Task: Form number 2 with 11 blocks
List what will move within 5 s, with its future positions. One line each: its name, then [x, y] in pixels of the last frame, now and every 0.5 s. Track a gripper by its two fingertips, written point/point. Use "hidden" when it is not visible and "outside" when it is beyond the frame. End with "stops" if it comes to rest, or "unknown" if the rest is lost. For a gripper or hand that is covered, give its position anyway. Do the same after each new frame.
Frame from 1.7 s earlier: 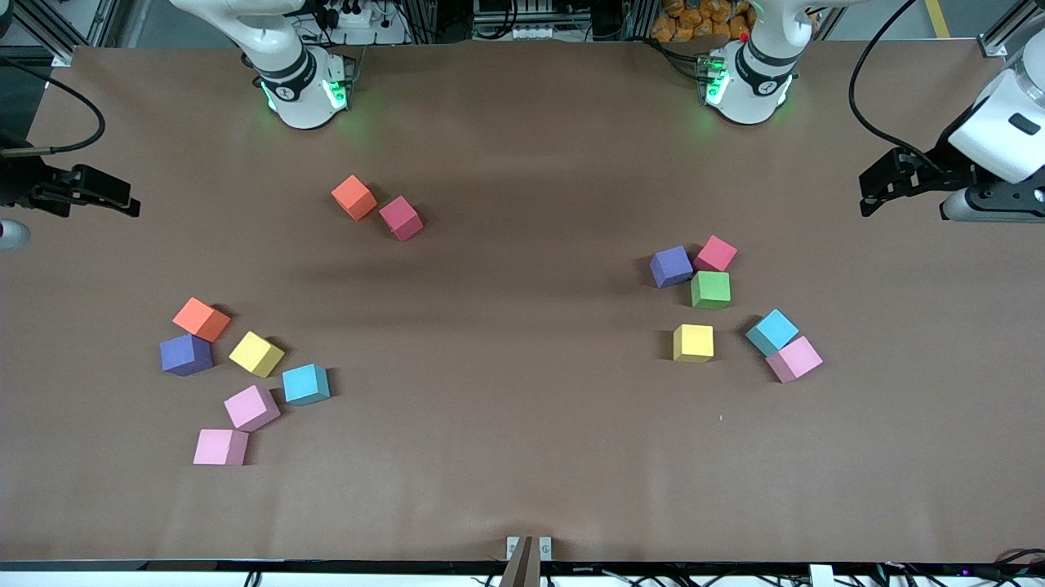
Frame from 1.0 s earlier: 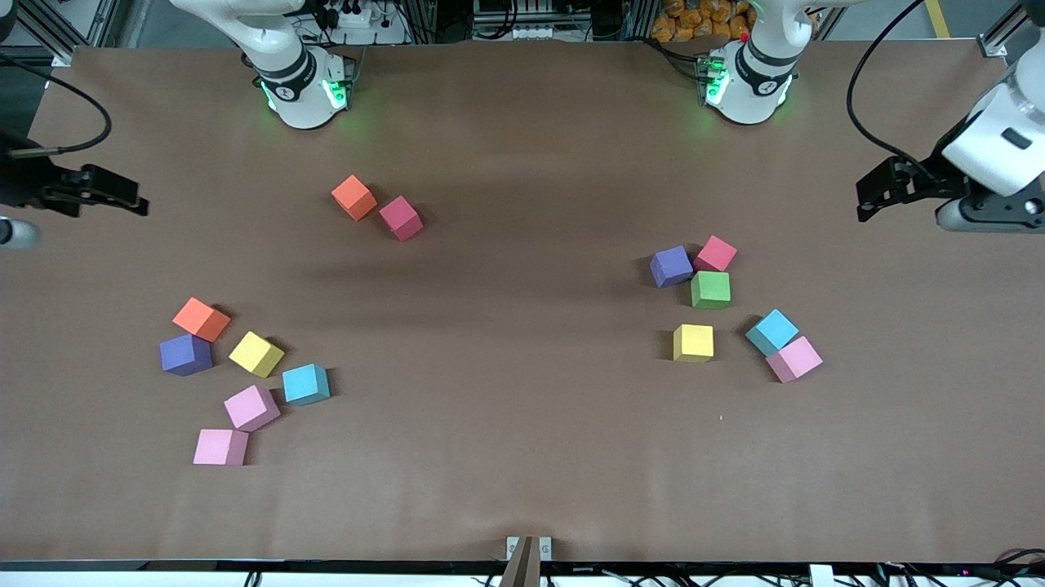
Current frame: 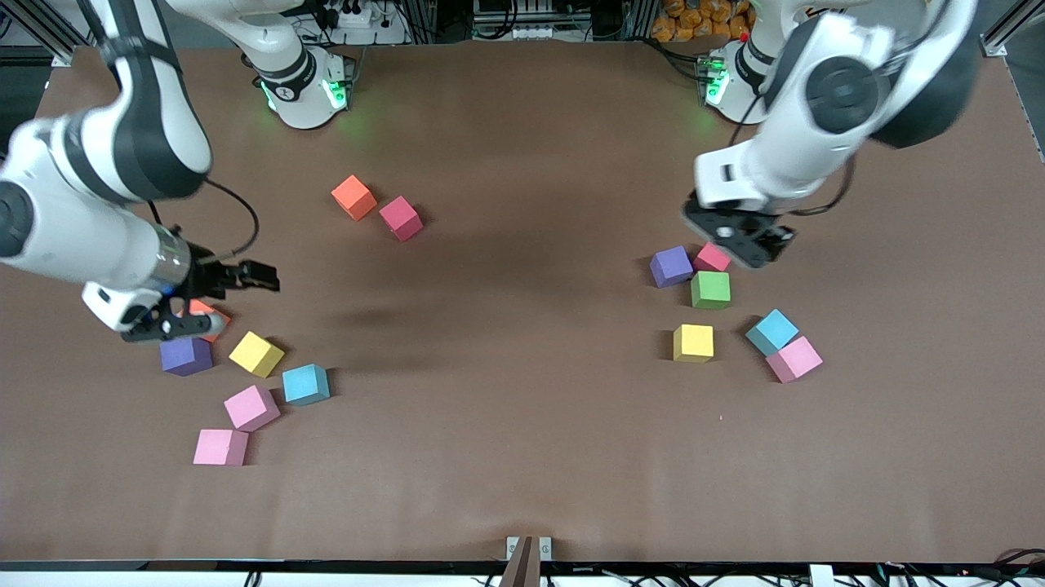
purple block: [671, 266] [671, 266] [671, 266] [671, 266] [671, 266] [671, 266] [670, 266] [653, 253] [618, 224] [582, 196] [558, 179]
light blue block: [305, 385] [305, 385] [305, 385] [305, 385] [305, 385] [306, 385] [308, 384] [316, 378] [328, 366] [340, 354] [349, 340]
robot's left gripper: [700, 219]/[744, 253] [672, 227]/[699, 267] [663, 236]/[679, 275] [662, 237]/[678, 275] [661, 241]/[677, 278] [663, 243]/[679, 279] [661, 248]/[676, 281] [644, 254]/[657, 275] [595, 222]/[614, 238] [565, 190]/[589, 196] [537, 166]/[561, 167]
robot's right gripper: [227, 295]/[277, 288] [251, 364]/[298, 354] [261, 395]/[305, 384] [272, 393]/[313, 385] [279, 398]/[320, 390] [283, 398]/[324, 390] [291, 389]/[330, 382] [303, 388]/[329, 382] [308, 379]/[335, 371] [328, 357]/[354, 346] [346, 341]/[371, 325]

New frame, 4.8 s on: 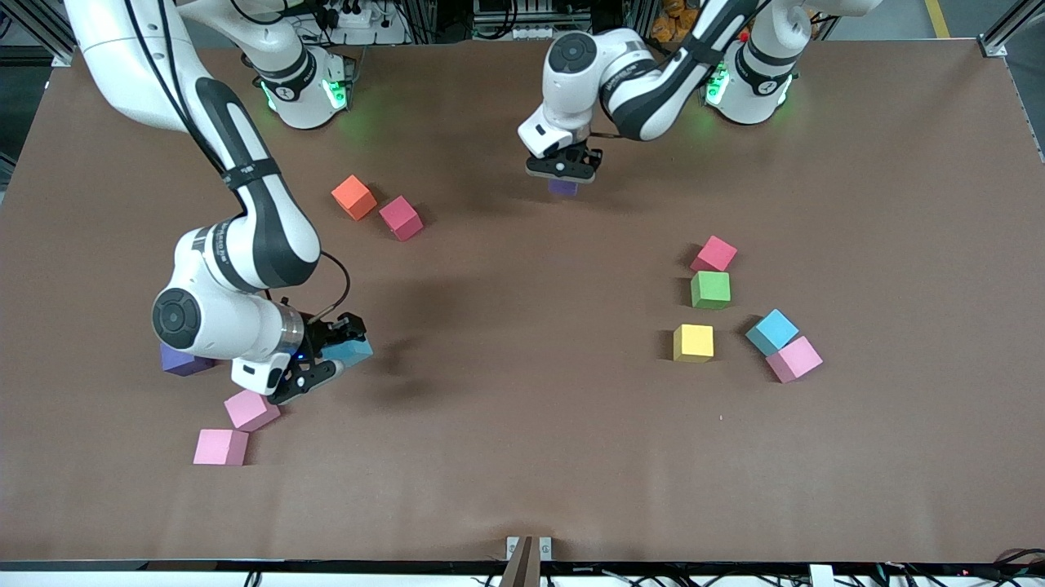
purple block: [563, 181] [552, 177] [540, 173] [531, 170] stops
light blue block: [346, 347] [353, 332] [360, 317] [365, 304] [361, 297] [417, 256] hidden [484, 210] [488, 196] [488, 189] [497, 183]
robot's left gripper: [550, 174]/[574, 177] [525, 162]/[548, 162] [516, 170]/[539, 169] [517, 171]/[539, 170] [513, 171]/[552, 169] [556, 202]/[600, 192] [650, 260]/[698, 251] [696, 275]/[743, 271] [690, 276]/[734, 274] [689, 283]/[732, 282] [690, 282]/[732, 282]
robot's right gripper: [337, 350]/[362, 336] [353, 334]/[376, 314] [357, 317]/[379, 296] [353, 309]/[375, 286] [345, 304]/[368, 279] [395, 279]/[413, 252] [439, 257]/[448, 228] [476, 224]/[479, 198] [484, 210]/[485, 186] [484, 199]/[485, 176] [494, 197]/[496, 175]

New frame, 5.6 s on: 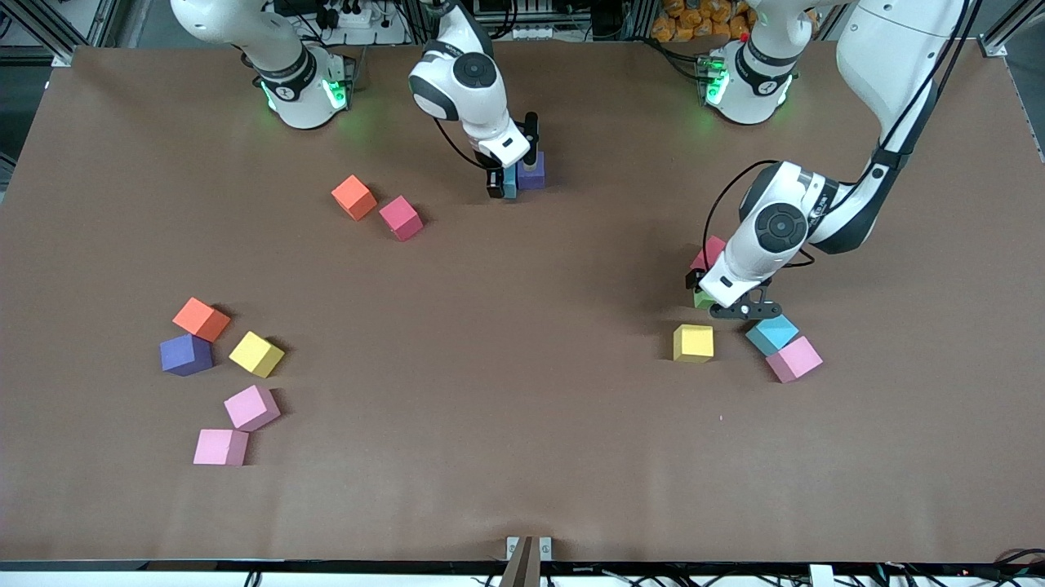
green block: [714, 290] [717, 292] [717, 292] [718, 286] [718, 280] [718, 272] [717, 267] [708, 262] [674, 243] [632, 202] [621, 186]
robot's left gripper: [698, 290]/[740, 289] [703, 292]/[730, 292] [702, 292]/[728, 292] [703, 296]/[730, 295] [706, 279]/[734, 277] [702, 269]/[731, 267] [704, 263]/[733, 261] [693, 256]/[723, 258] [654, 233]/[683, 241] [624, 187]/[647, 203] [617, 171]/[630, 192]
robot's right gripper: [500, 195]/[501, 173] [501, 193]/[502, 171] [501, 190]/[504, 169] [498, 187]/[505, 156] [498, 186]/[506, 154] [501, 186]/[508, 153] [503, 180]/[511, 147] [476, 195]/[491, 161] [420, 220]/[445, 187] [381, 230]/[412, 200] [377, 226]/[409, 199]

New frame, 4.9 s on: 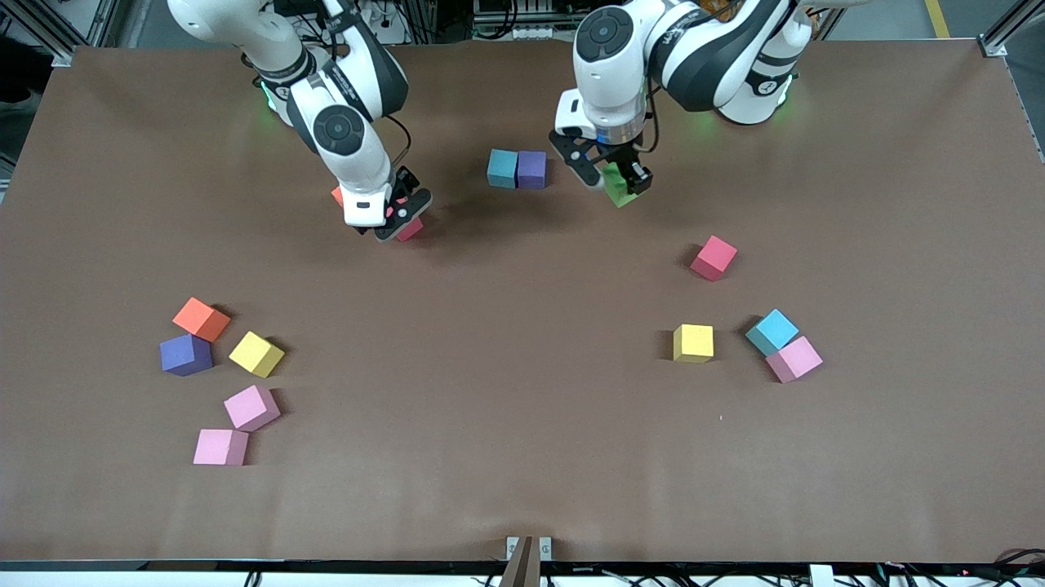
green block: [621, 186] [622, 186] [600, 186] [593, 179] [579, 172] [573, 165] [565, 165] [562, 166] stops
crimson block: [400, 218] [400, 218] [400, 218] [400, 218] [400, 218] [400, 218] [400, 219] [403, 220] [434, 247] [442, 254] [451, 257]
robot's left gripper: [616, 172]/[632, 191] [622, 174]/[625, 198] [603, 175]/[599, 196] [592, 169]/[592, 191] [580, 162]/[580, 183] [574, 154]/[573, 176] [566, 154]/[565, 175] [563, 154]/[562, 175] [563, 156]/[562, 178] stops
robot's right gripper: [376, 227]/[408, 199] [380, 225]/[412, 200] [382, 228]/[415, 204] [387, 227]/[416, 205] [393, 224]/[413, 209] [393, 224]/[413, 209] [393, 224]/[413, 209] [393, 224]/[413, 209] [423, 253]/[442, 234] [428, 259]/[447, 240] [435, 264]/[457, 246]

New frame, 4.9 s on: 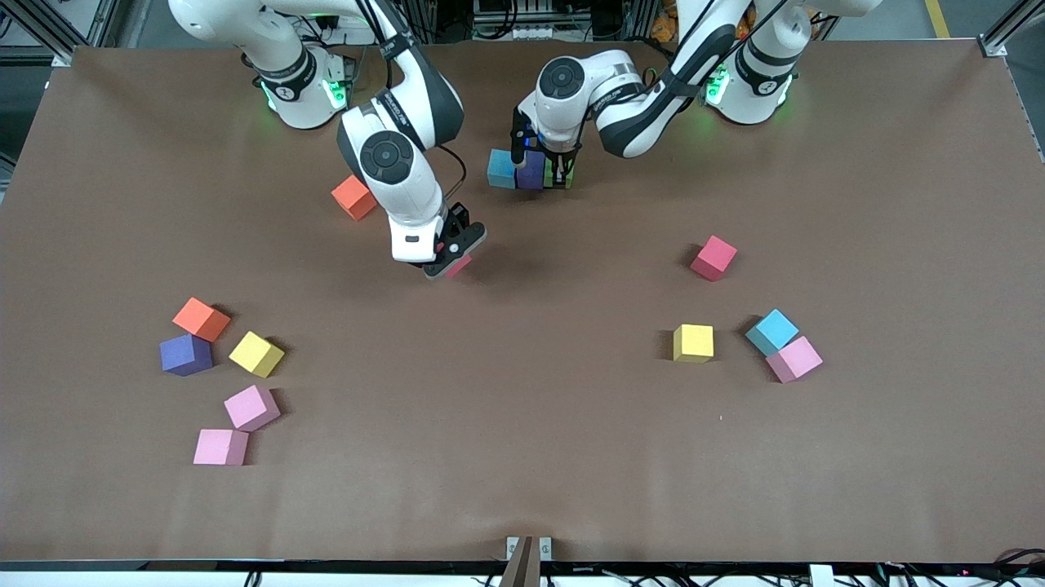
crimson block: [451, 256] [450, 260] [449, 264] [468, 259] [501, 246] [534, 234] [543, 225] [550, 216] stops
robot's left gripper: [559, 160]/[558, 182] [559, 160]/[560, 190] [555, 155]/[557, 191] [563, 156]/[569, 192] [616, 172]/[636, 207] [691, 221]/[725, 253] [720, 236]/[761, 263] [692, 243]/[732, 264] stops
robot's right gripper: [435, 260]/[456, 242] [431, 272]/[453, 256] [431, 272]/[454, 256] [449, 258]/[475, 247] [483, 239]/[509, 234] [520, 228]/[546, 227] [533, 219]/[558, 219] [540, 206]/[565, 207] stops

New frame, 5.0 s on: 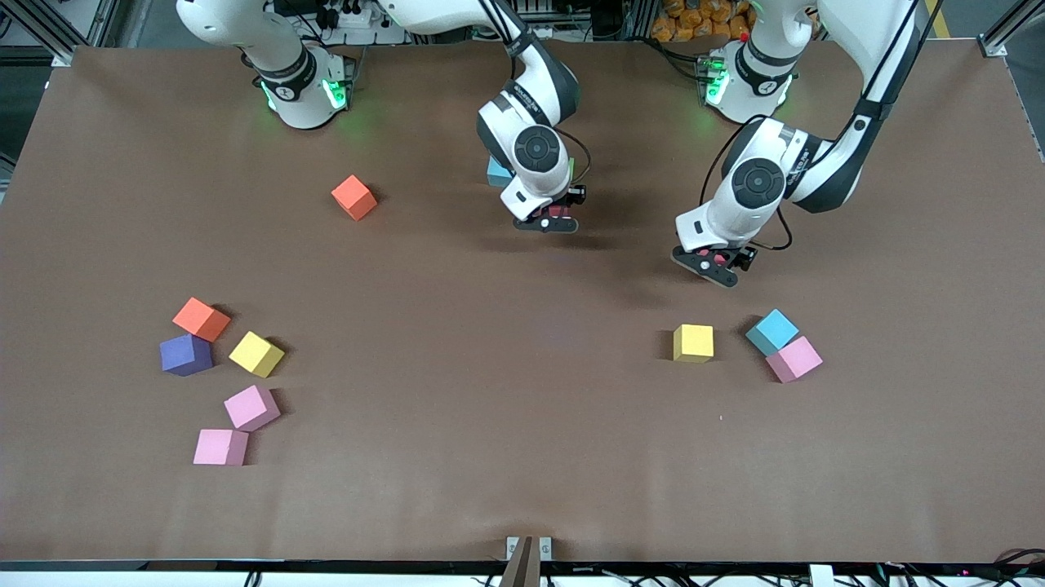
crimson block: [714, 258] [714, 258] [714, 258] [714, 258] [710, 264] [685, 266] [652, 262] [621, 254] [594, 248] [573, 241] [567, 239]
robot's left gripper: [689, 245]/[728, 264] [690, 244]/[728, 264] [692, 244]/[730, 264] [695, 246]/[727, 264] [700, 253]/[724, 266] [684, 267]/[710, 278] [637, 252]/[665, 261] [597, 248]/[625, 251] [566, 238]/[592, 235] [551, 233]/[577, 230] [546, 233]/[572, 231]
robot's right gripper: [541, 200]/[568, 201] [538, 197]/[577, 199] [536, 202]/[576, 204] [475, 228]/[518, 218] [430, 232]/[470, 213] [390, 227]/[426, 201] [366, 222]/[398, 194] [350, 215]/[381, 189] [341, 216]/[371, 190] [335, 215]/[365, 191] [336, 214]/[363, 192]

